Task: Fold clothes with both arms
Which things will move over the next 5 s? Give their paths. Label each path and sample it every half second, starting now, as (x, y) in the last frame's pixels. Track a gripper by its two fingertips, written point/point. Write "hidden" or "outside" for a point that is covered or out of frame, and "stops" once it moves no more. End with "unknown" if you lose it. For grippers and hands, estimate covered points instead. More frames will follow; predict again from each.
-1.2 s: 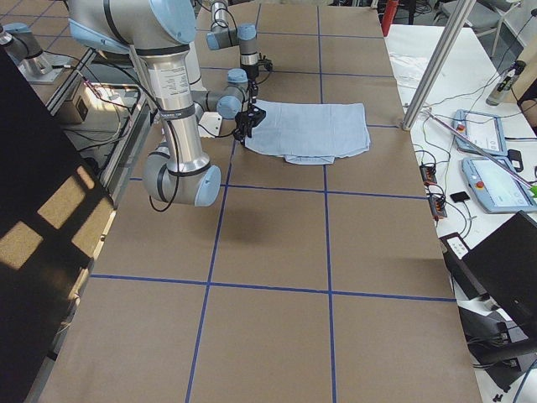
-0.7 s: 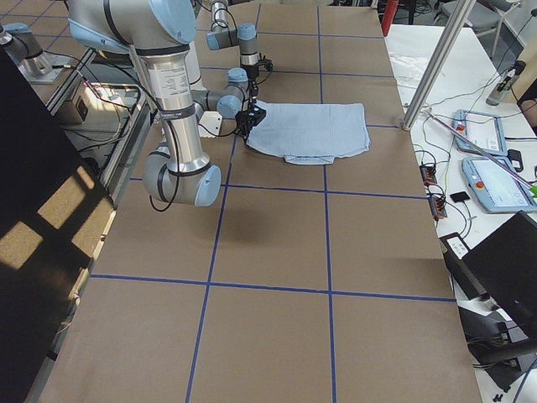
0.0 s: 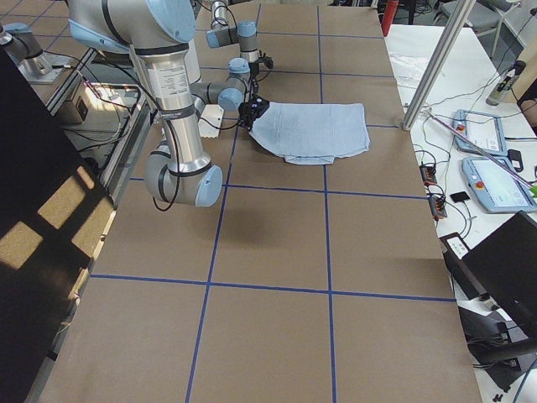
light blue shirt: (309, 131) (299, 130) (290, 128) (285, 128) (284, 127) (290, 127) (294, 127) stops
robot's left gripper: (254, 102)/(255, 102) (249, 91)/(249, 91) (232, 76)/(232, 76) (236, 75)/(236, 75) (272, 77)/(272, 77) (301, 90)/(301, 90) (313, 94)/(313, 94) (317, 95)/(317, 95) (317, 94)/(320, 95) (324, 81)/(331, 84) (331, 55)/(335, 59)
robot's right gripper: (251, 132)/(251, 132) (244, 120)/(244, 120) (229, 101)/(228, 102) (247, 102)/(247, 103) (279, 113)/(279, 113) (306, 121)/(306, 122) (317, 125)/(317, 125) (320, 126)/(320, 127) (323, 120)/(319, 125) (327, 106)/(319, 119) (341, 120)/(340, 136)

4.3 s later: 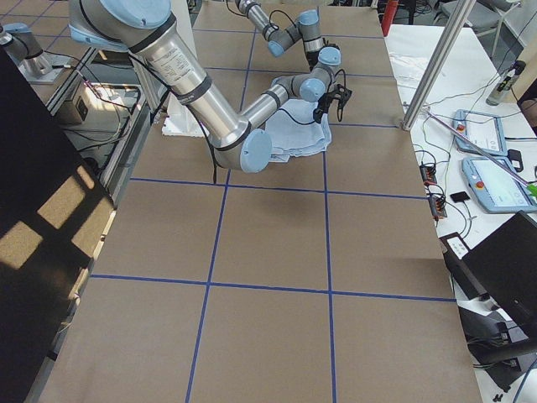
robot's left gripper: (320, 88)/(326, 90) (328, 70)/(333, 73) (333, 32)/(335, 37) outside/(325, 5) outside outside outside outside stops
robot's right gripper: (325, 112)/(318, 122) (334, 108)/(330, 123) (349, 141)/(353, 158) (345, 185)/(354, 207) (323, 224)/(331, 251) (311, 245)/(316, 274) (301, 256)/(303, 286) (301, 257)/(302, 286) (299, 263)/(299, 293) stops

